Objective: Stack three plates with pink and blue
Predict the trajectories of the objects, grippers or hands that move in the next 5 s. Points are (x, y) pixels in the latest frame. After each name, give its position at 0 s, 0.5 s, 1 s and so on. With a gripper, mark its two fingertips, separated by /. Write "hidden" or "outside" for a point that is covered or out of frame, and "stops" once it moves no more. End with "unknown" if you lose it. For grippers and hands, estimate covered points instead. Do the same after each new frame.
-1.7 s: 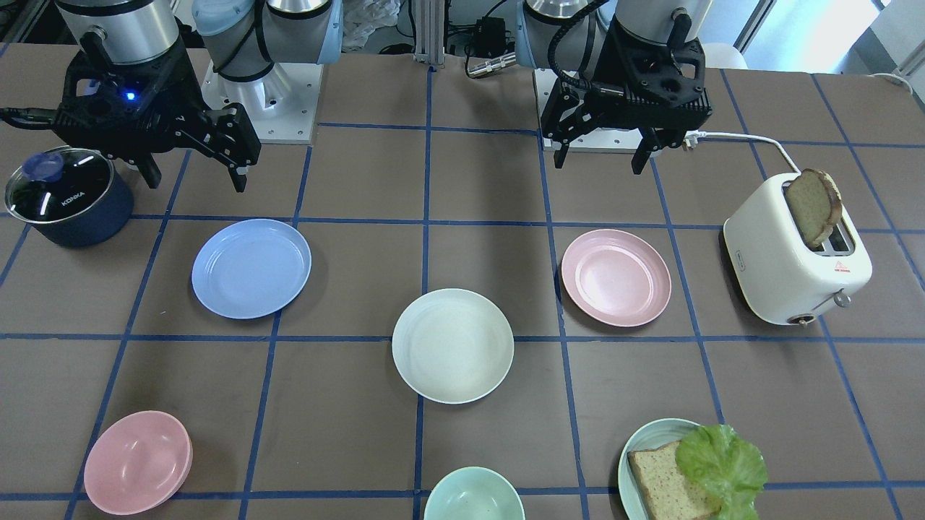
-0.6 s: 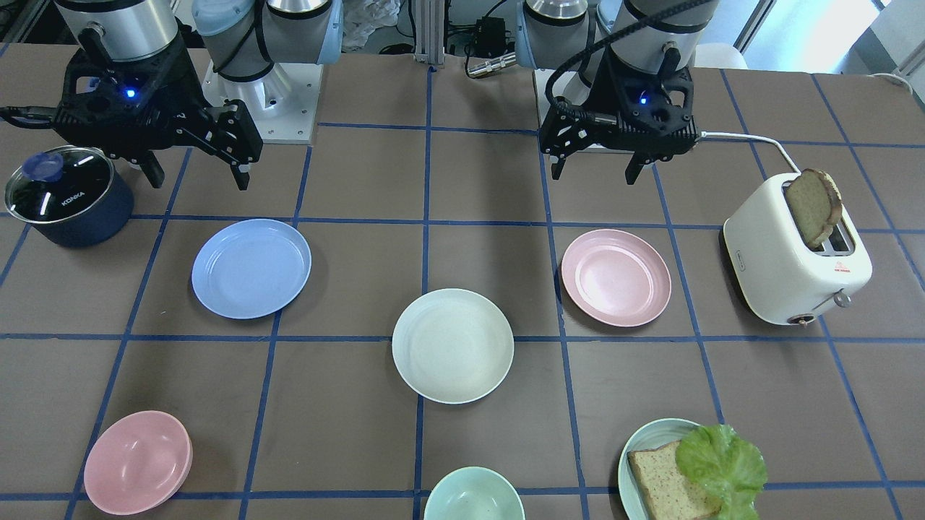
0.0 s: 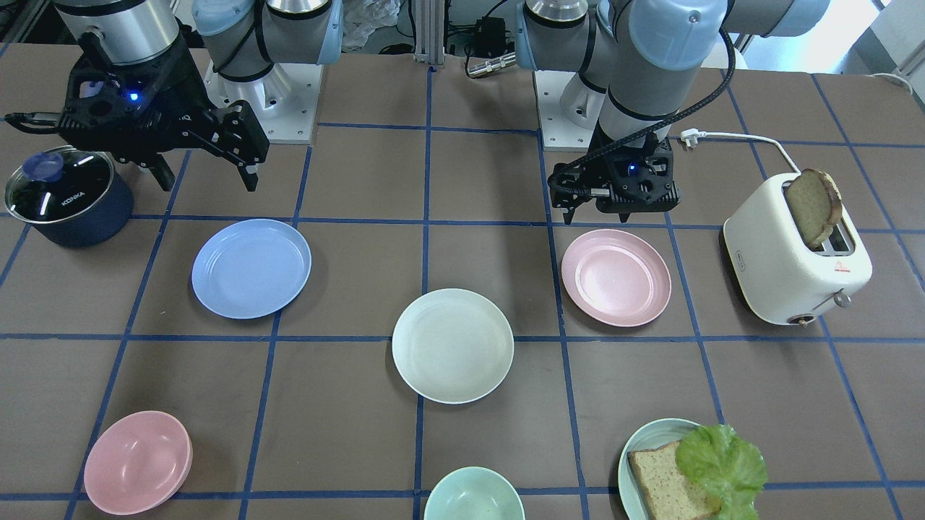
blue plate: (252, 269) (252, 269) (252, 269) (252, 269) (252, 269) (252, 269) (246, 269) (236, 270) (225, 271) stops
pink plate: (616, 277) (616, 277) (616, 277) (616, 277) (616, 277) (616, 277) (619, 280) (624, 284) (629, 289) (617, 300) (599, 313)
robot's left gripper: (620, 218)/(565, 220) (608, 233)/(570, 238) (590, 260)/(563, 264) (582, 269)/(560, 273) (578, 274)/(558, 278) (575, 279)/(558, 281) (573, 285)/(558, 287) (572, 288)/(568, 289) (580, 292)/(578, 293) (581, 292)/(580, 292) (552, 306)/(550, 307)
robot's right gripper: (252, 188)/(176, 188) (257, 201)/(188, 199) (229, 236)/(170, 233) (217, 264)/(164, 263) (211, 274)/(167, 275) (216, 271)/(186, 272) (209, 272)/(199, 272) (197, 266)/(194, 266) (166, 264)/(164, 264) stops

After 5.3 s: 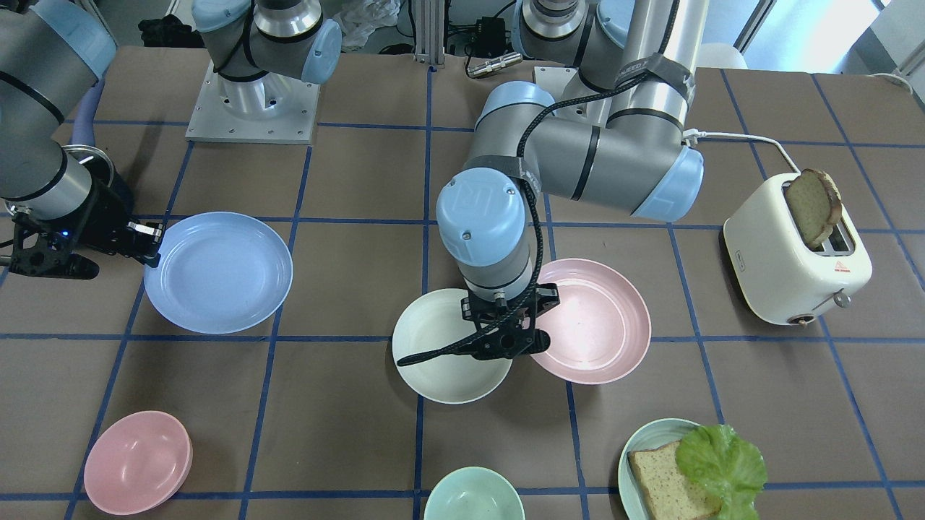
blue plate: (218, 272) (220, 273) (220, 273) (220, 273) (223, 274) (228, 276) (231, 276) (234, 277) (237, 277) (246, 279) (286, 288)
pink plate: (588, 321) (530, 333) (495, 333) (464, 330) (450, 333) (448, 339) (451, 342) stops
robot's left gripper: (521, 322)/(519, 322) (458, 338)/(456, 338) (412, 339)/(410, 339) (394, 338)/(392, 339) (394, 339)/(392, 340) (389, 348)/(387, 349) (395, 352)/(393, 352) (400, 354)/(398, 354) (404, 356)/(398, 357) (414, 346)/(383, 356) (428, 333)/(390, 343)
robot's right gripper: (157, 262)/(154, 261) (158, 261)/(155, 261) (158, 261)/(156, 261) (159, 261)/(156, 261) (162, 262)/(159, 261) (166, 262)/(163, 262) (170, 263)/(167, 263) (173, 264)/(170, 263) (177, 264)/(174, 263) (180, 264)/(177, 264) (197, 264)/(194, 263)

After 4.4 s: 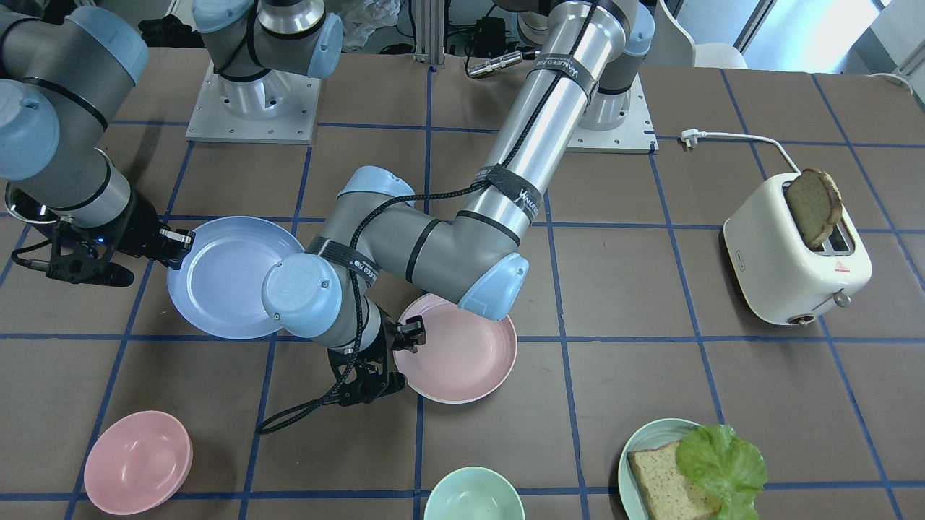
blue plate: (240, 277) (280, 287) (321, 296) (359, 306) (395, 314) (420, 324) (441, 334) (453, 340) stops
robot's left gripper: (413, 348)/(385, 357) (424, 335)/(387, 345) (460, 323)/(418, 332) (517, 308)/(473, 314) (555, 271)/(515, 275) (590, 232)/(554, 237) (612, 205)/(577, 207) (617, 182)/(578, 183) (613, 167)/(571, 166) (625, 163)/(562, 161) (631, 163)/(563, 162)
robot's right gripper: (179, 264)/(177, 264) (191, 263)/(188, 263) (252, 272)/(250, 272) (310, 280)/(308, 279) (363, 293)/(361, 292) (390, 305)/(388, 304) (402, 307)/(400, 306) (401, 316)/(388, 311) (372, 333)/(318, 319) (303, 270)/(238, 264) (256, 175)/(184, 173)

